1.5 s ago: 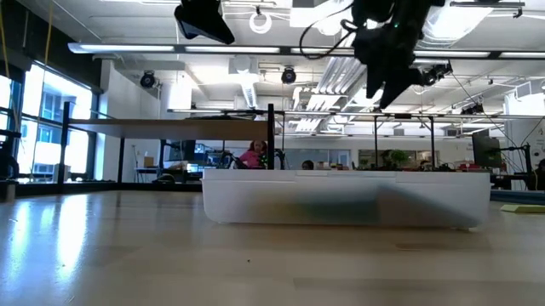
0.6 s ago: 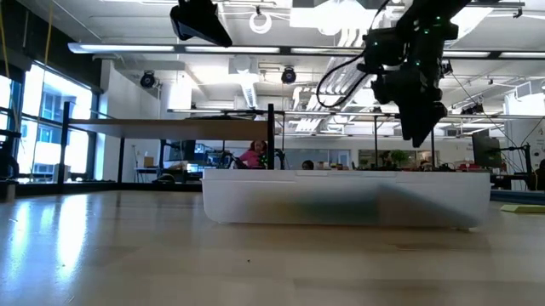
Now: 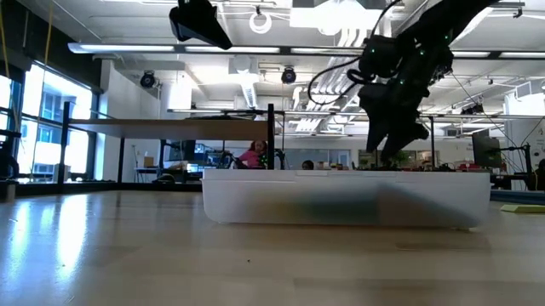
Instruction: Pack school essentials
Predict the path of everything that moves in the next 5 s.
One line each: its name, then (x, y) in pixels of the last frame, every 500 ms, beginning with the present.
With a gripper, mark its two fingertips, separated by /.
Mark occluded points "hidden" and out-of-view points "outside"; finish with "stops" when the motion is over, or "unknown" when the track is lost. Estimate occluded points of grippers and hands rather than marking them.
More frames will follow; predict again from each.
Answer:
red-handled scissors: hidden hidden hidden hidden hidden hidden hidden (380, 171) (370, 131) (367, 83) (370, 74)
robot's left gripper: (228, 47)/outside (228, 48)/(232, 1) (228, 48)/(233, 1) (228, 48)/(233, 1) (228, 48)/(233, 1) (228, 47)/(233, 1) (228, 48)/(233, 1) (228, 47)/outside (228, 46)/outside (224, 43)/outside (210, 47)/outside
robot's right gripper: (369, 153)/(382, 161) (369, 175)/(381, 181) (374, 193)/(387, 197) (375, 195)/(387, 198) (380, 195)/(390, 198) (383, 200)/(393, 202) (391, 202)/(392, 202) (392, 181)/(393, 181) (379, 129)/(379, 129) (379, 81)/(379, 82) (392, 28)/(392, 29)

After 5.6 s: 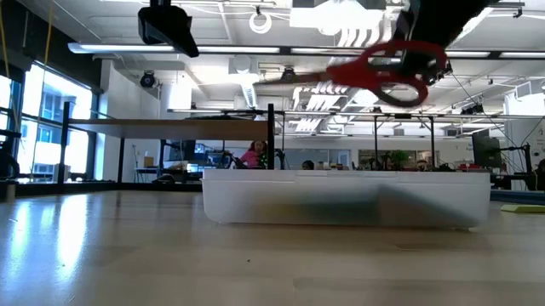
red-handled scissors: (375, 74) (374, 106) (373, 138) (373, 159) (375, 167) (375, 167) (373, 167) (368, 167) stops
robot's right gripper: (406, 78)/(406, 79) (418, 140)/(417, 140) (401, 147)/(400, 148) (406, 153)/(402, 154) (414, 152)/(402, 156) (437, 137)/(426, 142) (447, 158)/(438, 158) (443, 156)/(435, 158) (450, 142)/(445, 143) (436, 105)/(439, 106) (514, 118)/(518, 124)

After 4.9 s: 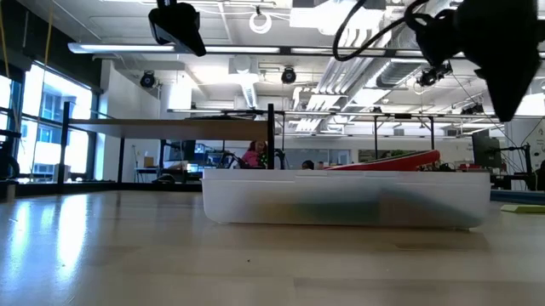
flat pink case: hidden hidden hidden hidden hidden hidden hidden hidden (501, 109) (429, 80) (381, 85)
robot's left gripper: (202, 54)/(202, 1) (202, 55)/(203, 2) (200, 55)/(206, 1) (199, 56)/(207, 1) (199, 56)/(208, 1) (199, 55)/outside (199, 55)/(209, 0) (201, 52)/outside (205, 59)/(207, 14) (211, 71)/(219, 35) (206, 75)/(214, 43)
robot's right gripper: (503, 117)/(507, 121) outside outside outside outside outside outside outside (521, 120)/(521, 122) (386, 77)/(387, 79) (327, 62)/(328, 63)

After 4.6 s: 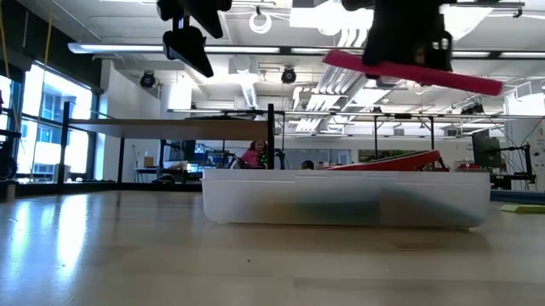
flat pink case: (412, 73) (373, 88) (344, 105) (353, 132) (362, 159) (369, 180) stops
robot's left gripper: (209, 73)/(217, 40) (206, 75)/(213, 41) (199, 70)/(209, 30) (191, 64)/(201, 17) (188, 61)/(197, 12) (191, 60)/(195, 12) (193, 60)/(193, 12) (207, 51)/outside (244, 20)/outside outside outside
robot's right gripper: (371, 71)/(372, 73) (318, 59)/(319, 60) (324, 104)/(323, 105) (353, 152)/(352, 153) (353, 148)/(348, 156) (339, 105)/(342, 115) (360, 47)/(367, 59) (373, 20)/(380, 32) (374, 24)/(381, 34) (366, 28)/(376, 42) (372, 37)/(384, 49)

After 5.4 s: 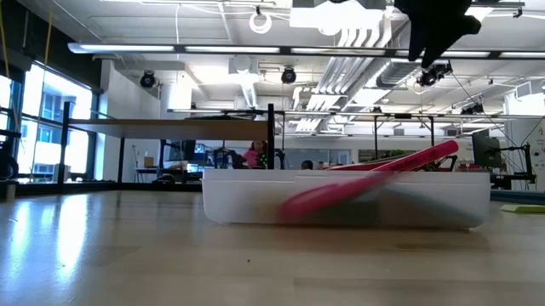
robot's left gripper: outside outside outside outside outside (196, 2)/outside stops
robot's right gripper: (412, 61)/(424, 67) (453, 99)/(462, 102) (504, 136)/(499, 141) (536, 173)/(515, 175) (533, 191)/(511, 188) (540, 200)/(514, 195) outside/(524, 212) outside/(539, 218) (542, 216)/(539, 215) (538, 211)/(536, 211) (527, 202)/(527, 202)

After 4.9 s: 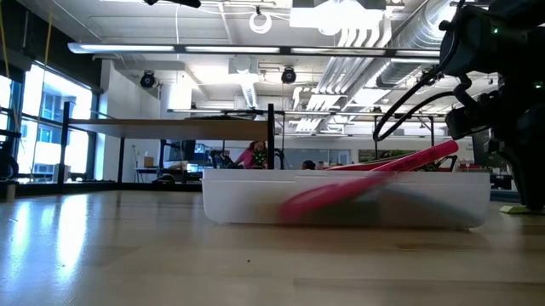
yellow sticky note pad: (527, 209) (525, 213) (525, 213) (525, 213) (525, 213) (523, 214) (523, 214) (517, 208) (487, 166) (400, 92) (391, 117)
robot's right gripper: (537, 210)/(536, 210) (495, 171)/(495, 171) (527, 176)/(540, 184) (531, 197)/outside (525, 213)/outside (533, 217)/outside (541, 220)/(542, 220) (541, 212)/(541, 212) (504, 163)/(504, 164) (409, 75)/(410, 75) (402, 110)/(402, 110)

